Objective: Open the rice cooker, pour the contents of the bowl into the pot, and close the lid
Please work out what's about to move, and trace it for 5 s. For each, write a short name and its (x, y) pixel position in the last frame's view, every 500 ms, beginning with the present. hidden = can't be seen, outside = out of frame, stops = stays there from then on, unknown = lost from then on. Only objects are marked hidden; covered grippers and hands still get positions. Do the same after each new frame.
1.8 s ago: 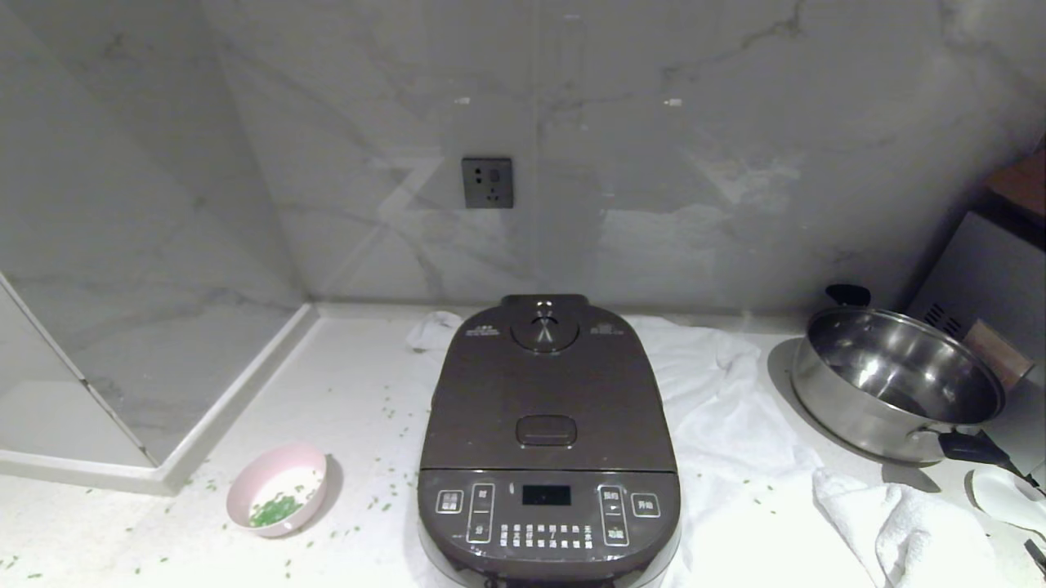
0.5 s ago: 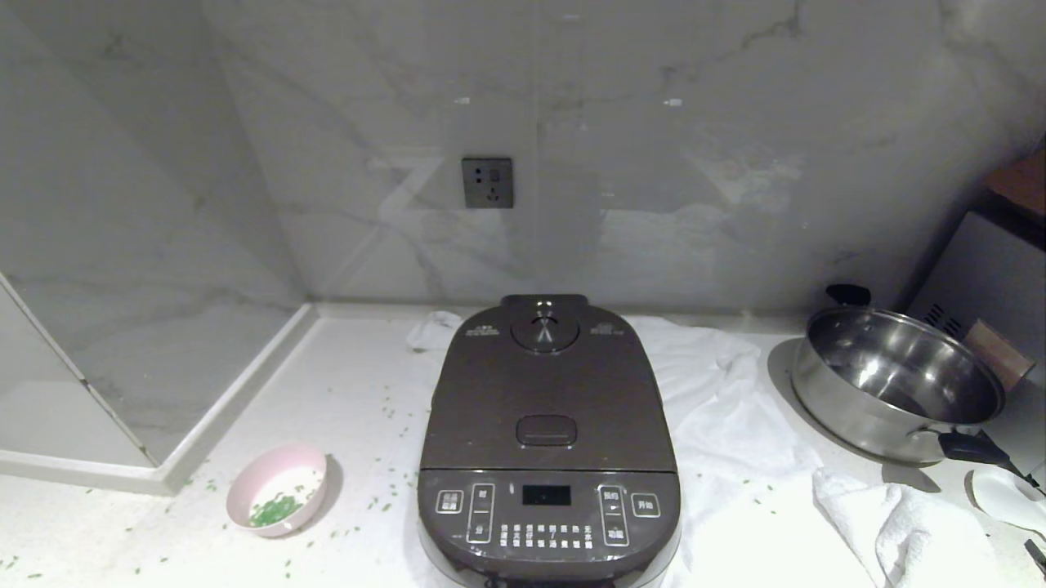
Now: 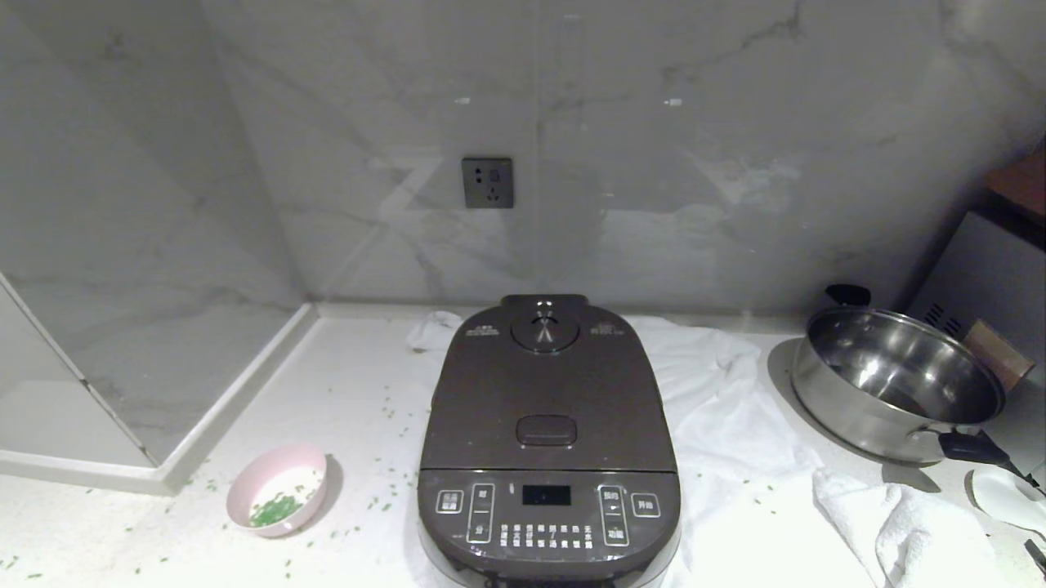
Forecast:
robot's right gripper: outside outside outside outside outside outside (998, 360) (693, 376) (575, 376) (554, 418) (556, 426)

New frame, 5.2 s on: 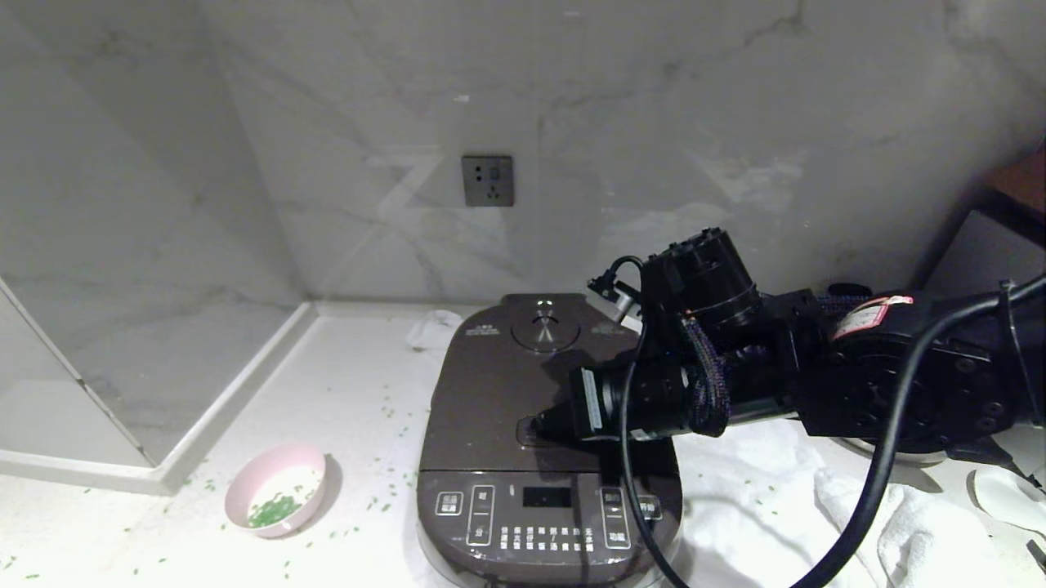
dark brown rice cooker lid: (547, 387) (547, 387) (547, 387) (547, 383) (545, 344) (545, 268) (546, 238) stops
robot's right gripper: (556, 422) (570, 423) (575, 430) (579, 429) (594, 361) (643, 262) (761, 243) (920, 260) outside outside outside

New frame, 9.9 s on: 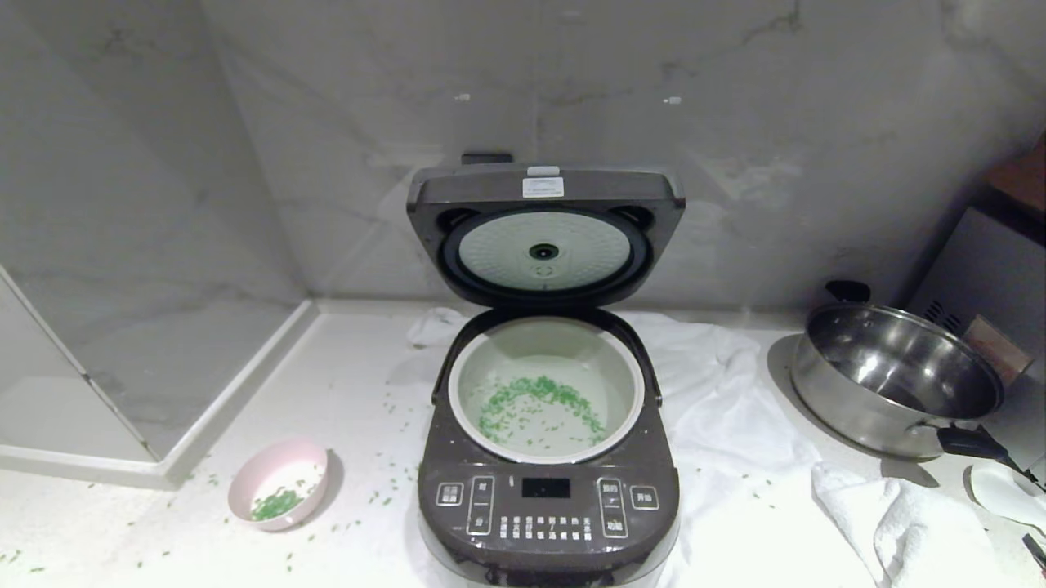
dark brown rice cooker lid: (546, 234) (561, 215) (607, 211) (653, 207) (762, 227) (888, 254) (1013, 281) (1030, 327) (1033, 336) stops
pink bowl with green bits: (279, 485) (316, 441) (360, 419) (403, 398) (489, 395) (585, 396) (682, 397) (703, 436) (708, 444) stops

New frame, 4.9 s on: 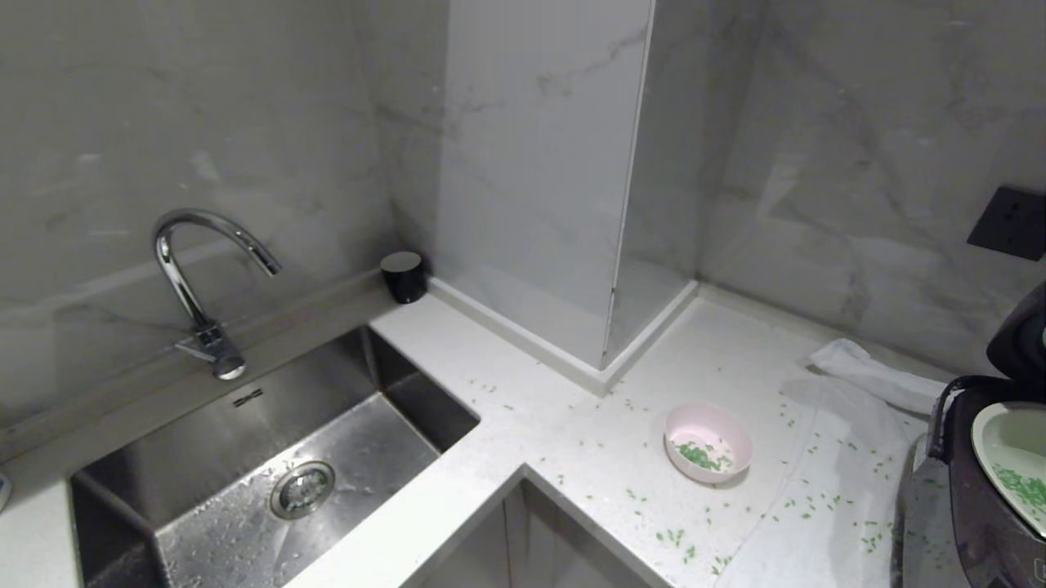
pink bowl with green bits: (708, 444) (708, 444) (708, 444) (708, 444) (708, 444) (708, 444) (708, 444) (708, 444) (708, 444) (690, 441) (651, 435)
robot's right gripper: outside outside outside (780, 393) (713, 406) (700, 437) (683, 437) (679, 442) (674, 441) (665, 440) (612, 424)

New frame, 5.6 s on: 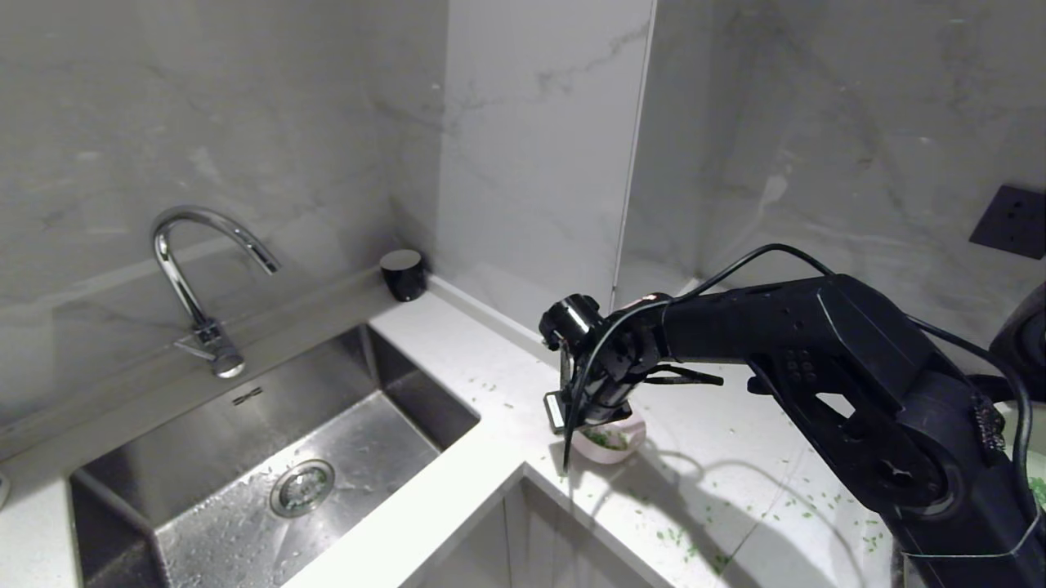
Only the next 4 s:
robot's right gripper: (573, 425) (563, 435) (567, 421) (593, 384) (710, 377) (833, 331) (953, 319) outside outside

